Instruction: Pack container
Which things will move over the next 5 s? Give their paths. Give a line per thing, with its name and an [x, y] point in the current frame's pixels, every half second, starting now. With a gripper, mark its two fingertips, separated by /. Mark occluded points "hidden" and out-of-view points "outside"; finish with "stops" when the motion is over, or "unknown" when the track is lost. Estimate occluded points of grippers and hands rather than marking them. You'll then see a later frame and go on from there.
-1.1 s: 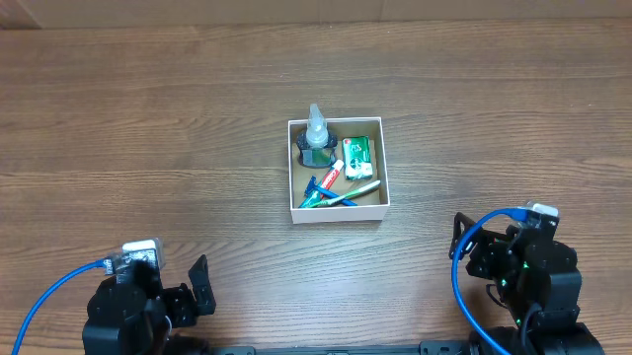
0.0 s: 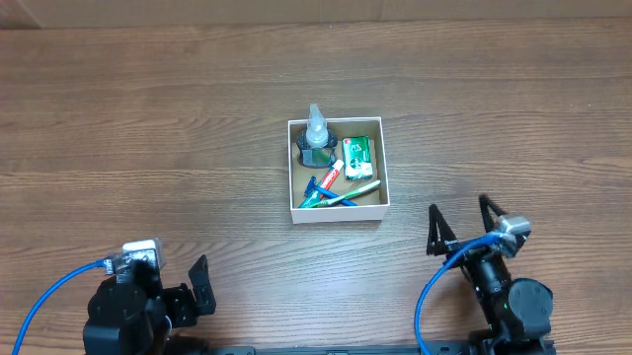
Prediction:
robot's left gripper: [145, 268]/[204, 259] [145, 268]/[204, 259] [145, 268]/[204, 259] [145, 268]/[204, 259] [143, 260]/[201, 249] [160, 223]/[215, 220] [149, 200]/[208, 200] [159, 208]/[215, 209] stops

